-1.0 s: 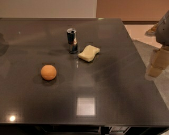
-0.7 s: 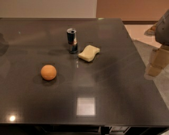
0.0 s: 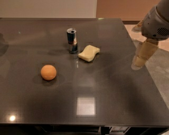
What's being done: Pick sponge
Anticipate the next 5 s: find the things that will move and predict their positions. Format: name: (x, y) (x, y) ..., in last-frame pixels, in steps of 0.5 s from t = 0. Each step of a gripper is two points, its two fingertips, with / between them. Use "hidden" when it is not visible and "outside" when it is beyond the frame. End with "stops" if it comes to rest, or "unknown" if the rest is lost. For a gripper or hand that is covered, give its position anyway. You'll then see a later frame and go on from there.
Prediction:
yellow sponge: (89, 54) (89, 54) (89, 54) (89, 54) (89, 54) (89, 54) (89, 54) (89, 54) (88, 54) (90, 51) (90, 46)
robot gripper: (136, 68)/(133, 30) (125, 65)/(124, 32) (114, 63)/(114, 34) (105, 62)/(106, 36) (100, 61)/(101, 38) (95, 61)/(97, 39) (93, 62)/(94, 42) (92, 61)/(92, 46) (91, 58)/(91, 50) (93, 55)/(92, 47) (94, 49)/(93, 41)

